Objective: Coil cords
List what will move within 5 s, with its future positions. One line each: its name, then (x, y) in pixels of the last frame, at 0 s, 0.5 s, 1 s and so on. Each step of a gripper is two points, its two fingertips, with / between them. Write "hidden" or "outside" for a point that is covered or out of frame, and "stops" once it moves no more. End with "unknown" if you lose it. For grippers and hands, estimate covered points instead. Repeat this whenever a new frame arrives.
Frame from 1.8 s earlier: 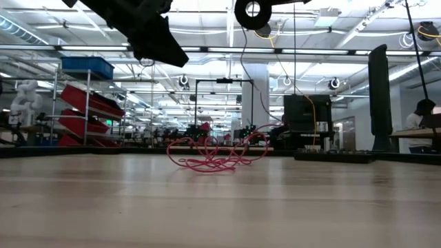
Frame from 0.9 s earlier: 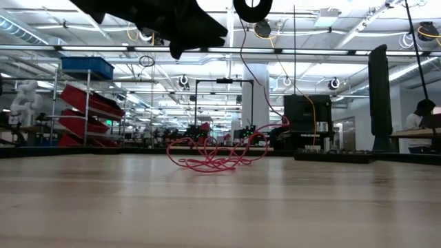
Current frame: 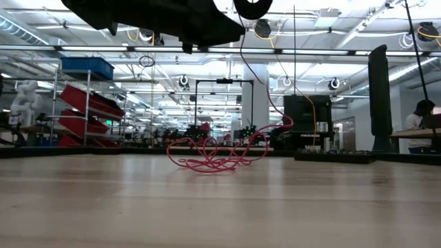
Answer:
black spool: (253, 1) (253, 0) (253, 0) (256, 6) (259, 27) (245, 35) (234, 20) (236, 12) (246, 2) (247, 1) hidden
robot's left gripper: (240, 37)/(244, 32) (240, 39)/(244, 34) (246, 46)/(250, 42) (243, 55)/(243, 55) (226, 23)/(226, 23) (235, 3)/(235, 2) (252, 54)/(252, 54) (236, 86)/(237, 85) (210, 27)/(210, 19) outside outside
robot's right gripper: outside outside outside outside (267, 19)/(267, 19) (254, 24)/(254, 24) (242, 9)/(242, 9) outside outside outside outside

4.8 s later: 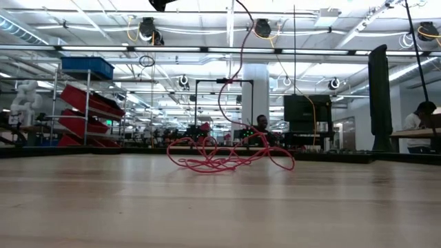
robot's left gripper: outside (226, 20)/(228, 14) (212, 8)/(215, 2) (213, 26)/(214, 18) (211, 38)/(213, 31) (233, 31)/(235, 20) (248, 40)/(250, 26) (249, 45)/(251, 30) (249, 48)/(252, 34) (248, 53)/(252, 41) (249, 53)/(250, 50)

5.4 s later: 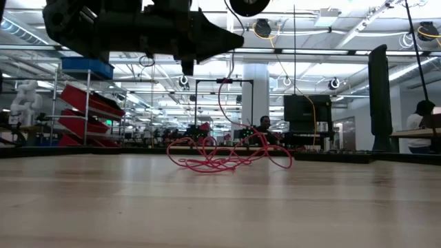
red cord: (227, 147) (223, 144) (228, 146) (227, 147) (214, 145) (217, 145) stops
black spool: (249, 0) (251, 8) (243, 8) (243, 7) hidden hidden hidden hidden hidden hidden hidden
robot's left gripper: (242, 41)/(242, 41) outside outside outside outside outside outside outside outside outside outside

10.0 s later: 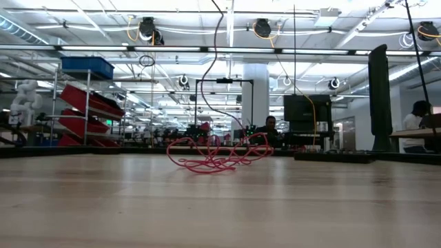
robot's left gripper: outside outside outside outside outside outside (216, 8)/(221, 5) (224, 10)/(228, 6) (225, 9)/(228, 7) (223, 20)/(223, 20) (236, 6)/(236, 6)

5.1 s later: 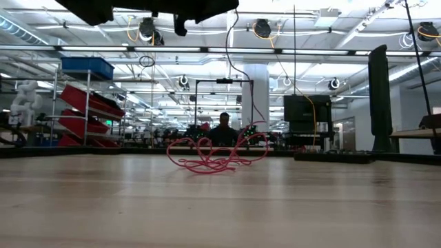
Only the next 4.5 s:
black spool: hidden (227, 3) (231, 14) (234, 5) (231, 2) hidden hidden hidden hidden hidden
robot's left gripper: (237, 3)/(237, 3) outside outside outside outside (204, 3)/outside (192, 37)/(193, 31) (222, 56)/(229, 47) (224, 53)/(236, 42) (231, 60)/(243, 48)
robot's right gripper: outside outside (244, 12)/(244, 12) outside outside outside outside stops

